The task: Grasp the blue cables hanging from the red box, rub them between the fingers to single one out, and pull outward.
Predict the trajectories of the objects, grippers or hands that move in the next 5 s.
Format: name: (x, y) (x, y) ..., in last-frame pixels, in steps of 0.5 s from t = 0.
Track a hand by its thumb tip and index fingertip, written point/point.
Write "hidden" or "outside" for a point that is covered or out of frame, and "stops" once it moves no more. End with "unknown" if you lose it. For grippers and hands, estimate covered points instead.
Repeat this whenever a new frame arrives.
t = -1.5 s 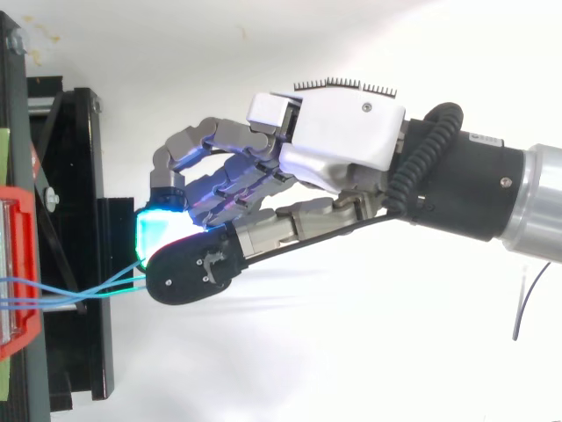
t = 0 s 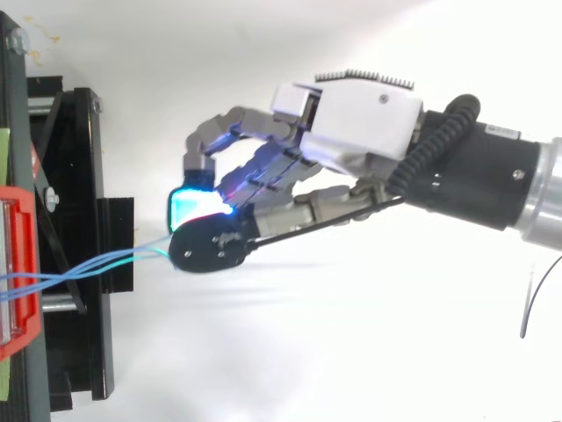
blue cables: (88, 268) (94, 246) (97, 241) (98, 247) (98, 254) (97, 253) (96, 251) (95, 249) (85, 288) (91, 260) (91, 261)
five-fingered robot hand: (177, 245)/(190, 237) (202, 204)/(217, 197) (205, 217)/(218, 207) (191, 265)/(200, 252) (178, 313)/(183, 296) (175, 318)/(180, 302) (174, 312)/(181, 298) (173, 307)/(183, 295) (181, 325)/(177, 291) (179, 321)/(177, 290) (177, 315)/(177, 289)

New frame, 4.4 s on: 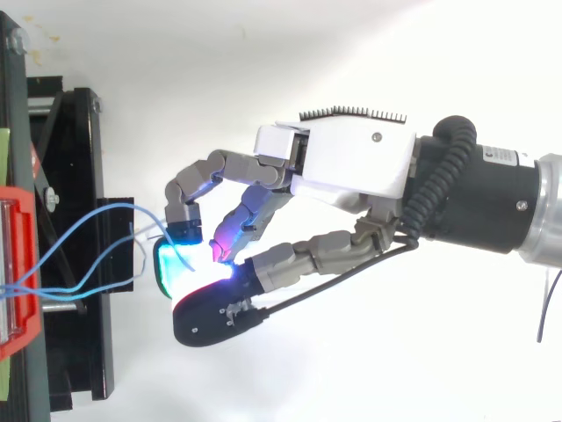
blue cables: (91, 260) (91, 261) (91, 261) (91, 263) (91, 262) (94, 262) (97, 263) (99, 258) (100, 252) stops
five-fingered robot hand: (180, 323)/(177, 290) (177, 316)/(177, 289) (174, 310)/(177, 289) (175, 319)/(179, 300) (176, 322)/(178, 305) (186, 314)/(189, 300) (194, 305)/(200, 293) (198, 282)/(202, 266) (199, 243)/(200, 224) (191, 218)/(195, 207) (192, 221)/(197, 210)

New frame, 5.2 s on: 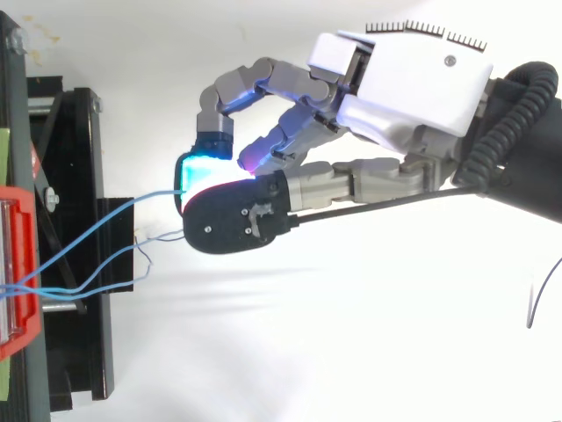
blue cables: (98, 251) (98, 251) (98, 251) (98, 252) (98, 252) (98, 254) (98, 255) (98, 256) (95, 268) (95, 283) (97, 286)
five-fingered robot hand: (192, 222)/(198, 212) (191, 221)/(198, 213) (190, 220)/(198, 213) (188, 219)/(198, 214) (186, 220)/(198, 215) (186, 231)/(199, 223) (185, 242)/(201, 231) (186, 248)/(202, 235) (179, 300)/(190, 281) (173, 358)/(179, 335) (175, 367)/(181, 345)

